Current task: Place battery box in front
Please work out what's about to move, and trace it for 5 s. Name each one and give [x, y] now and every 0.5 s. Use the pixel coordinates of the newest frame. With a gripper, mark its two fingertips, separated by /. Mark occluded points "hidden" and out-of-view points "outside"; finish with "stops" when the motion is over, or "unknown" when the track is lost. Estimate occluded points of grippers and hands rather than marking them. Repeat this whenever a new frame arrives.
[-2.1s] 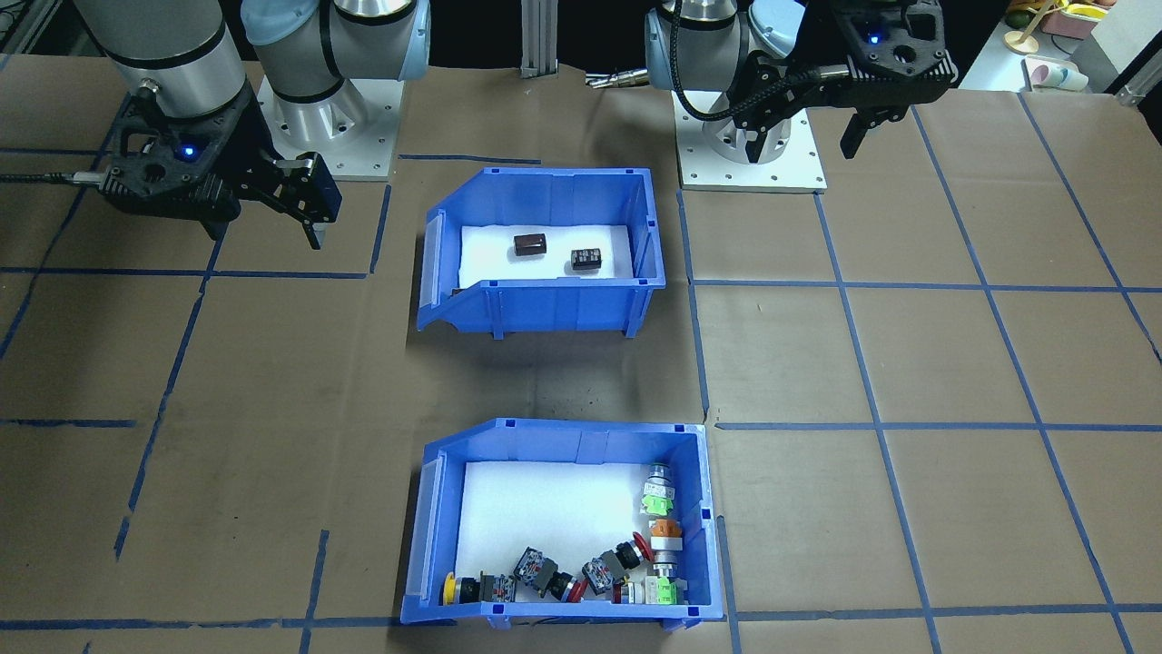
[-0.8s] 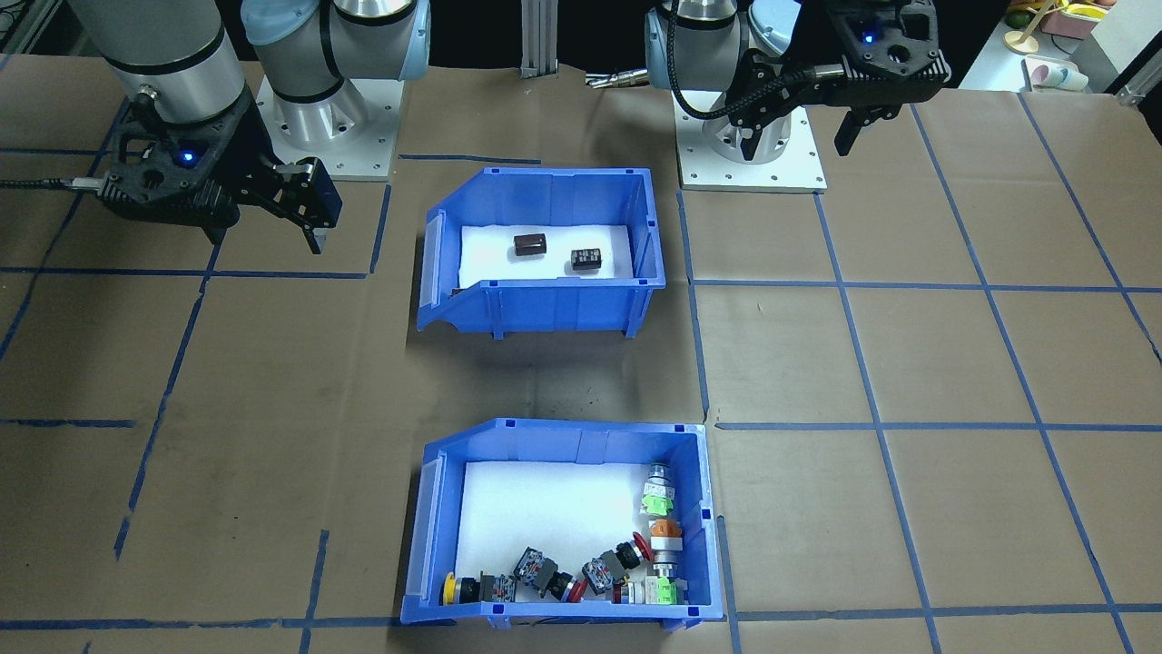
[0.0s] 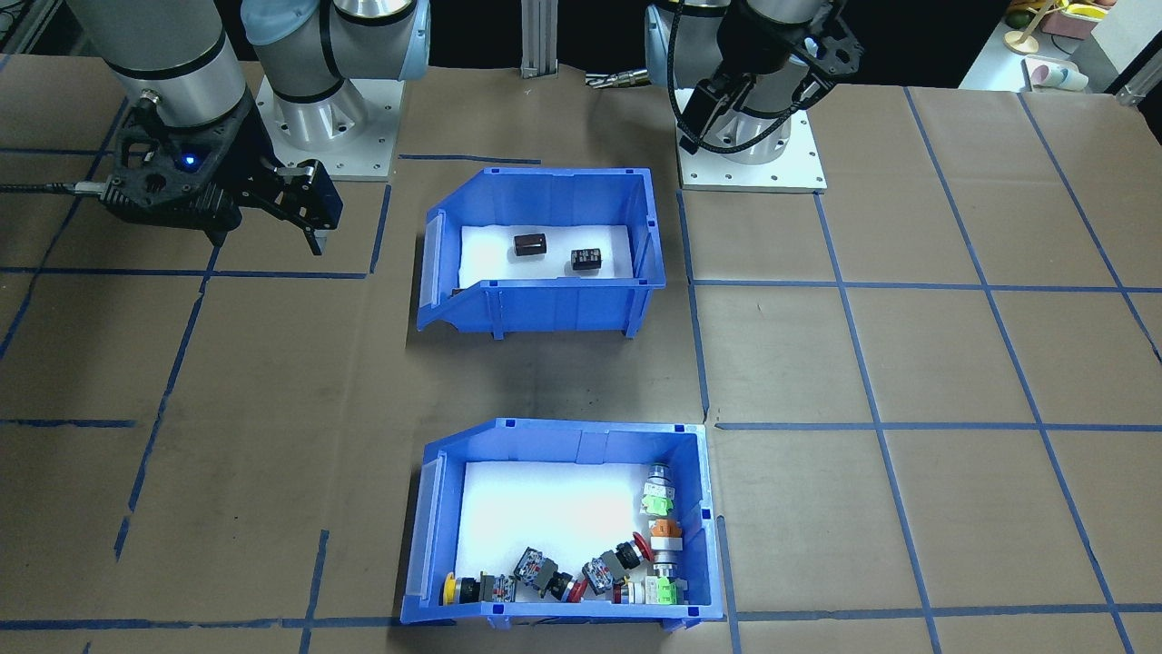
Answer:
blue bin with batteries: [543, 253] [543, 253] [543, 253] [543, 253] [543, 253] [543, 253] [543, 253] [543, 253] [542, 249] [570, 267] [619, 302]
blue bin with colorful push buttons: [563, 523] [563, 523] [563, 523] [563, 523] [563, 523] [563, 523] [563, 523] [563, 523] [561, 522] [463, 521] [301, 519]
robot's left gripper: [731, 107]/[690, 147] [668, 92]/[653, 147] [621, 117]/[617, 168] [597, 149]/[596, 198] [584, 161]/[586, 207] [574, 170]/[576, 215] [564, 194]/[564, 208] [548, 199]/[548, 199] [546, 198]/[546, 198] [568, 186]/[568, 186] [626, 210]/[626, 210]
robot's right gripper: [319, 249]/[227, 240] [319, 250]/[227, 242] [338, 265]/[243, 280] [437, 301]/[355, 346] [529, 329]/[491, 399] [577, 370]/[569, 443] [601, 385]/[598, 456] [606, 424]/[606, 445] [605, 437]/[605, 437] [562, 473]/[562, 473] [376, 505]/[376, 505]

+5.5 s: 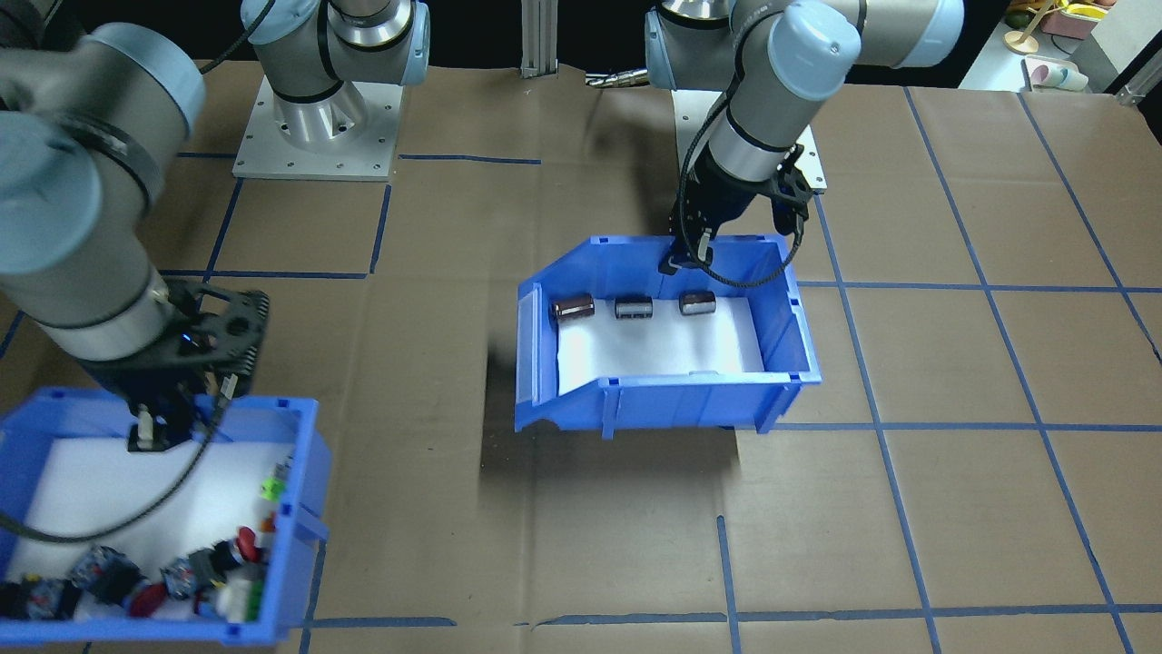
blue bin with batteries: [665, 334] [611, 404] [584, 447] [560, 485] [545, 511] stops
blue bin with colorful push buttons: [149, 518] [146, 403] [152, 368] [160, 344] [172, 320] [202, 295] [268, 277] [333, 258] [391, 258] [443, 267] [483, 275]
robot's left gripper: [665, 269]/[665, 269] [629, 332]/[629, 332] [571, 386]/[571, 386] [562, 403]/[554, 440] [594, 394]/[586, 460] [678, 329]/[660, 392] [786, 231]/[717, 262] [811, 191]/[722, 182] [789, 163]/[703, 146] [801, 170]/[715, 154] [826, 179]/[738, 167]
robot's right gripper: [211, 424]/[211, 424] [196, 322]/[196, 322] [206, 271]/[206, 271] [205, 257]/[205, 257] [210, 255]/[210, 255] [251, 224]/[251, 224] [315, 204]/[315, 204] [377, 191]/[377, 191] [427, 199]/[427, 199] [484, 204]/[484, 204] [511, 189]/[515, 232]

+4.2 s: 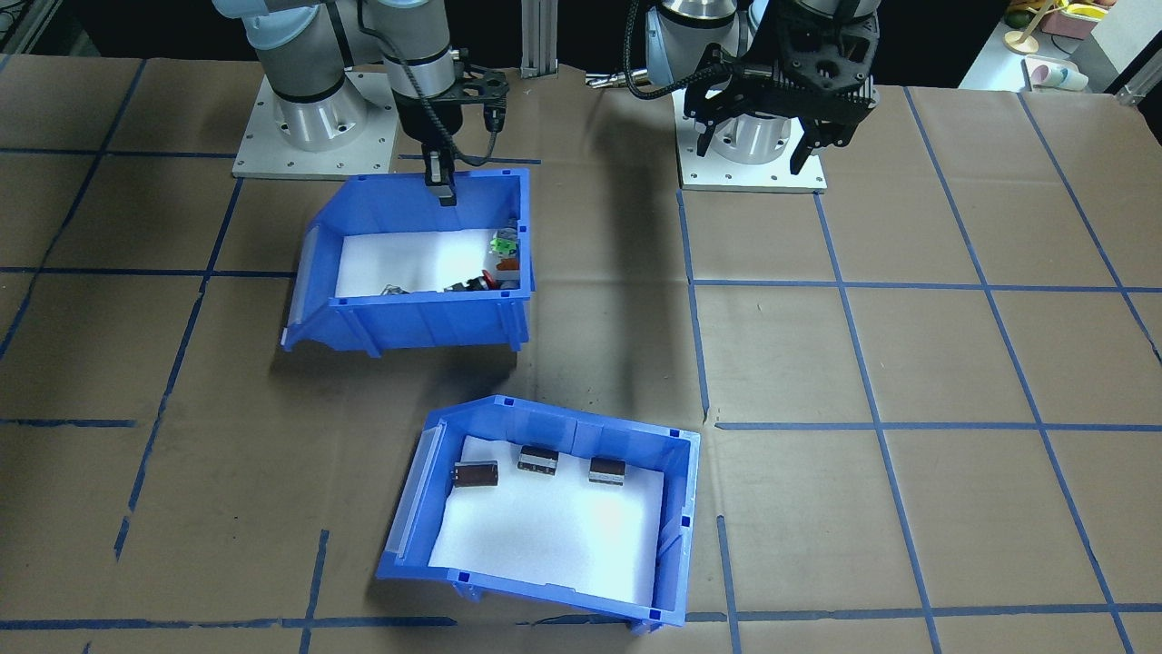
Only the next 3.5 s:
blue bin with colorful push buttons: [414, 262] [463, 271] [483, 275] stops
robot's left gripper: [792, 167]/[706, 150] [810, 174]/[724, 160] [830, 182]/[742, 172] stops
robot's right gripper: [451, 201]/[451, 201] [502, 209]/[502, 212] [512, 190]/[515, 233] [502, 185]/[501, 227] [447, 174]/[427, 222] [365, 187]/[302, 230] [332, 223]/[239, 238] [330, 258]/[238, 256]

